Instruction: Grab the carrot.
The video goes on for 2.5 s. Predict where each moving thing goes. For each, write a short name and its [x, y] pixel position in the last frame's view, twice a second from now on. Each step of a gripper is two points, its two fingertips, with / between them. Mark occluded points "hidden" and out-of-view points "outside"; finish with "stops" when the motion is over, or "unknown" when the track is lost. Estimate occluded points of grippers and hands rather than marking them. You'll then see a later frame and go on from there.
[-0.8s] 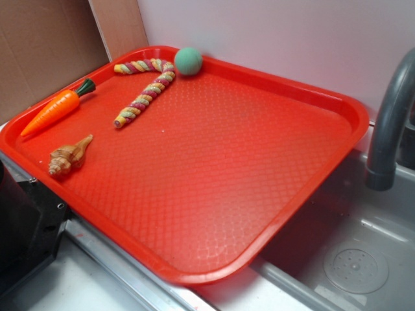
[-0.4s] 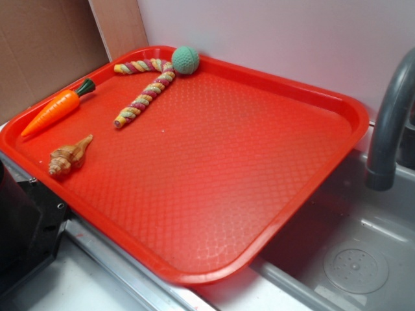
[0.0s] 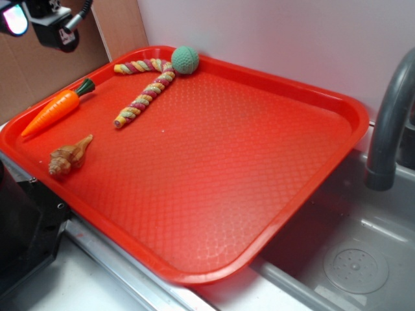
orange toy carrot: [59, 106] [59, 106] [64, 106] [77, 104] [77, 71] [101, 15]
robot's right gripper: [22, 35]/[64, 48] [30, 82]/[66, 91] [45, 106]/[76, 118] [63, 131]/[85, 139] [56, 93]/[70, 98] [85, 31]/[102, 38]

